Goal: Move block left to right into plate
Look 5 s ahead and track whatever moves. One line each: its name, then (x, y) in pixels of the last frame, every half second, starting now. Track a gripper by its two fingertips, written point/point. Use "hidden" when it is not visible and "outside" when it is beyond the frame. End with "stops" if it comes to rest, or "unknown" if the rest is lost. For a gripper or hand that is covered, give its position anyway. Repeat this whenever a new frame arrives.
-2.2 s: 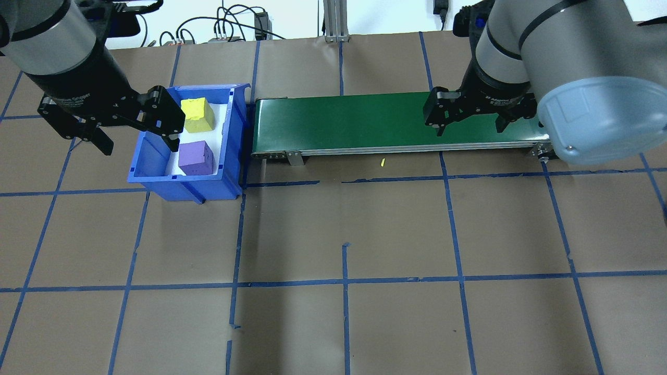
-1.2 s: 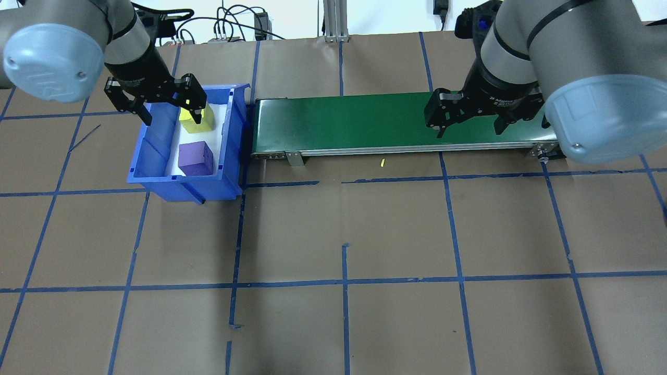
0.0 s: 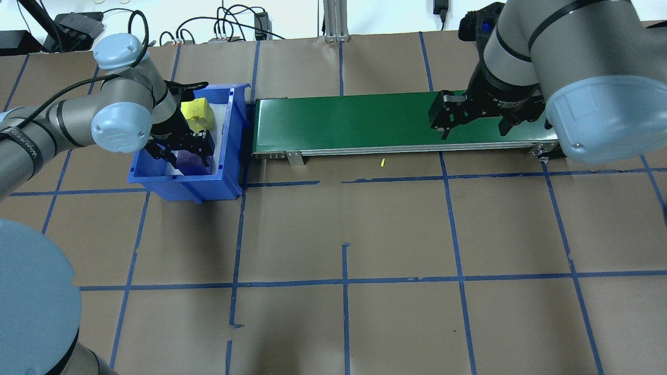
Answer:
purple block: (193, 159) (183, 141) (219, 119) (264, 104) (286, 120) (297, 120) (310, 119) (324, 118) (337, 118) (350, 117) (363, 116)
robot's left gripper: (188, 167)/(201, 166) (178, 146)/(192, 146) (191, 105)/(207, 104) (263, 109)/(280, 107) (268, 123)/(303, 120) (248, 106)/(288, 103) (180, 104)/(220, 99) (173, 112)/(209, 109) (180, 117)/(208, 115) (189, 117)/(203, 117) (178, 104)/(193, 104)
robot's right gripper: (443, 135)/(499, 132) (444, 137)/(500, 133) (444, 137)/(499, 134) (445, 137)/(500, 133) (446, 134)/(501, 131) (457, 114)/(507, 117) (440, 96)/(483, 103) (425, 72)/(464, 80) (415, 77)/(450, 85) (409, 84)/(443, 97) (404, 88)/(437, 105)

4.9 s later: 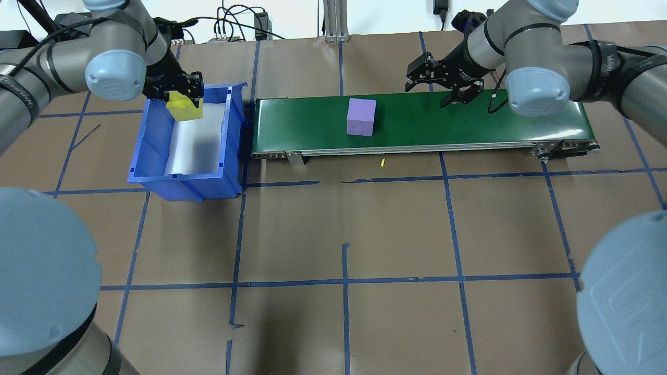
purple block: (361, 117) (374, 116) (388, 116) (402, 116) (415, 115) (429, 114) (449, 111) (504, 103) (629, 118) hidden hidden
yellow block: (184, 104) (213, 100) (262, 109) (275, 116) (283, 118) (298, 117) (312, 116) (325, 116) (339, 115) (353, 115) (367, 114)
robot's left gripper: (180, 107)/(195, 106) (203, 100)/(220, 99) (254, 110)/(274, 109) (259, 116)/(293, 114) (254, 113)/(292, 111) (218, 106)/(264, 105) (139, 119)/(195, 118) (118, 121)/(177, 122) (110, 117)/(169, 116) (110, 125)/(169, 123) (111, 126)/(169, 123)
robot's right gripper: (406, 89)/(439, 104) (400, 81)/(431, 101) (400, 83)/(431, 103) (401, 85)/(431, 105) (403, 90)/(434, 109) (414, 101)/(436, 113) (434, 105)/(447, 108) (492, 93)/(508, 90) (647, 134)/(662, 127) outside outside

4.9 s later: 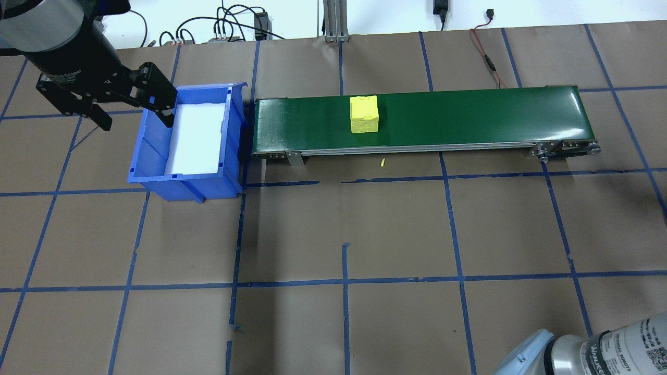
yellow block: (364, 115) (379, 113) (393, 113) (406, 113) (421, 111) (434, 111) (447, 111) (456, 115) (507, 112) (586, 107) hidden
robot's right gripper: outside outside (634, 143)/outside (522, 102)/(562, 109) (454, 81)/(489, 97) (436, 87)/(468, 103) (433, 92)/(465, 108) (441, 117)/(457, 122) (487, 118)/(504, 114) (644, 137)/(665, 129) outside

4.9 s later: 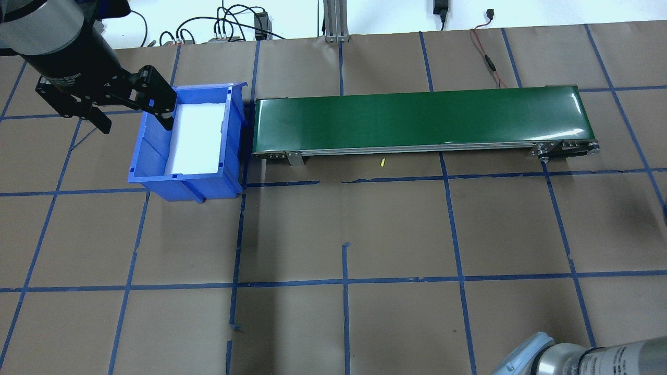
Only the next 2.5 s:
robot's right gripper: outside outside outside outside (655, 149)/outside (560, 103)/(618, 102)

